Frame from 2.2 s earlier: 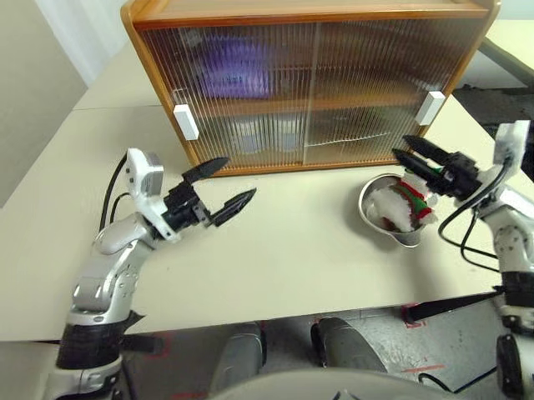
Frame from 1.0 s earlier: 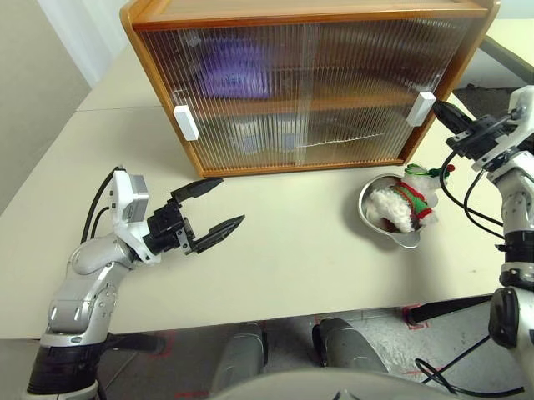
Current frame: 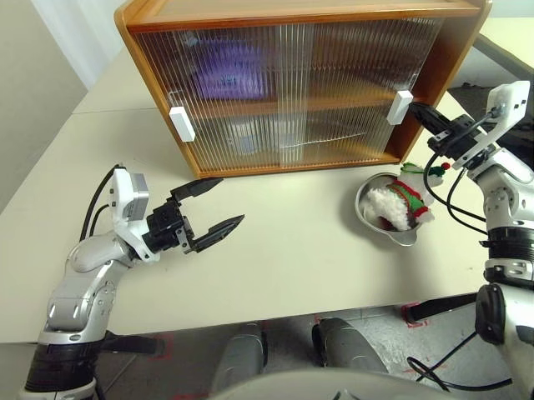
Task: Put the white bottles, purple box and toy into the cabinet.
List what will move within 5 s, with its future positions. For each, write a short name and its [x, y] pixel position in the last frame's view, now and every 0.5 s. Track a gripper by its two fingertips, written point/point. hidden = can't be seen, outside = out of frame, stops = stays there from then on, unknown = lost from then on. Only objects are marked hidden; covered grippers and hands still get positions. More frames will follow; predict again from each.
ribbed glass sliding door: [349, 89] [335, 89] [317, 90] [286, 91] [255, 93] [255, 93] [255, 93] [239, 94] stops
right gripper: [411, 102]/[408, 105] [395, 102]/[392, 106] [376, 101]/[374, 104] [345, 100]/[343, 103] [315, 99]/[312, 102] [337, 97]/[335, 101] [335, 108]/[332, 112] [325, 104]/[323, 107] [363, 127]/[359, 130] [401, 149]/[395, 152] [426, 170]/[421, 173]

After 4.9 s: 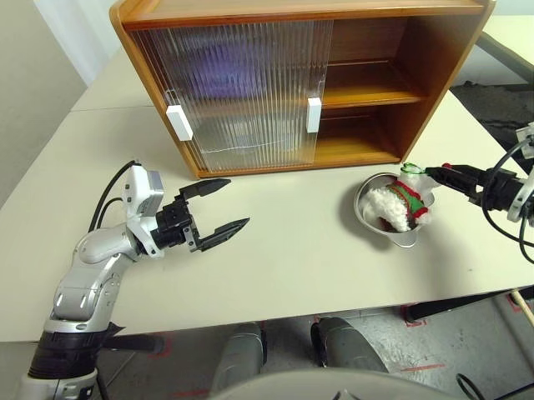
white plush toy in green sweater: [403, 198] [400, 198] [403, 162] [399, 91] [384, 72] [366, 67] [350, 62] [352, 63] [355, 64] stops
left gripper: [231, 180]/[250, 218] [238, 187]/[254, 231] stops
right gripper: [431, 168]/[424, 170] [421, 167]/[418, 170] [428, 127]/[425, 131] [438, 61]/[435, 63] [424, 48]/[420, 51] [404, 51]/[400, 53] [386, 49]/[379, 53] [401, 93]/[396, 96] [416, 137]/[413, 140] [416, 169]/[420, 179] [408, 172]/[411, 181]

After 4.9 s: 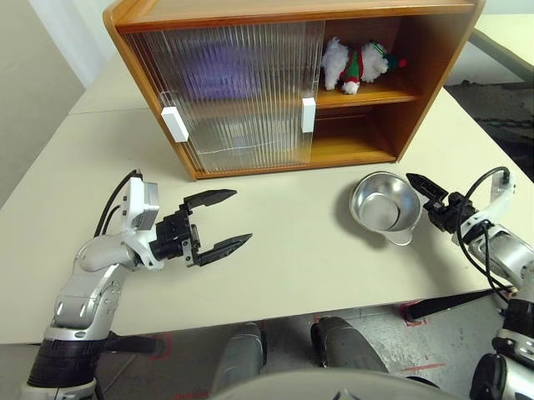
steel bowl: [387, 206] [385, 196] [376, 160] [373, 139] [367, 137] [353, 134] [347, 132] stops
left gripper: [237, 192]/[253, 234] [236, 189]/[252, 232] [235, 190]/[250, 233] [234, 190]/[249, 233] [233, 190]/[248, 233] [232, 191]/[247, 233] [231, 190]/[247, 233] [232, 189]/[248, 232] [233, 186]/[248, 230] [234, 185]/[249, 227] [231, 173]/[250, 212]
right gripper: [406, 173]/[411, 183] [412, 165]/[412, 170] [413, 140]/[410, 143] [415, 126]/[411, 129] [407, 127]/[403, 130] [390, 127]/[387, 131] [382, 126]/[379, 129] [382, 119]/[376, 131] [390, 114]/[384, 126] [382, 138]/[379, 148] [391, 161]/[386, 166]

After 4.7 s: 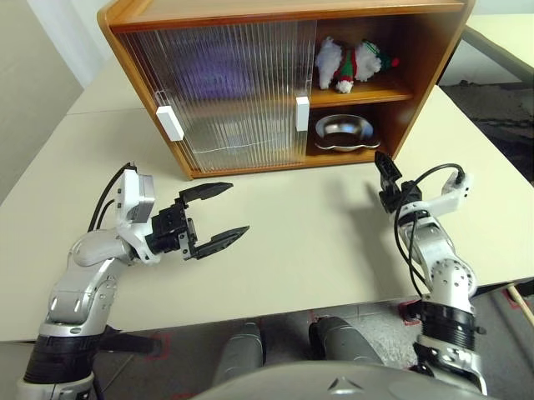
ribbed glass sliding door: [239, 94] [239, 94] [239, 94] [239, 94] [239, 94] [239, 94] [239, 94] [253, 94] [293, 92] [339, 89] [365, 88]
left gripper: [234, 184]/[249, 226] [230, 166]/[251, 202] [236, 152]/[261, 184] [255, 148]/[259, 152] [224, 170]/[236, 187] [196, 172]/[221, 206] [200, 169]/[224, 205] [204, 166]/[228, 202] [209, 163]/[232, 199] [212, 162]/[234, 198] [195, 164]/[220, 195]
right gripper: [376, 151]/[376, 159] [401, 167]/[393, 170] [415, 182]/[404, 191] [416, 193]/[408, 223] [355, 168]/[350, 188] [295, 128]/[292, 132] [278, 115]/[277, 119] [294, 110]/[292, 113] [329, 110]/[327, 112] [370, 109]/[367, 111] [404, 117]/[397, 120]

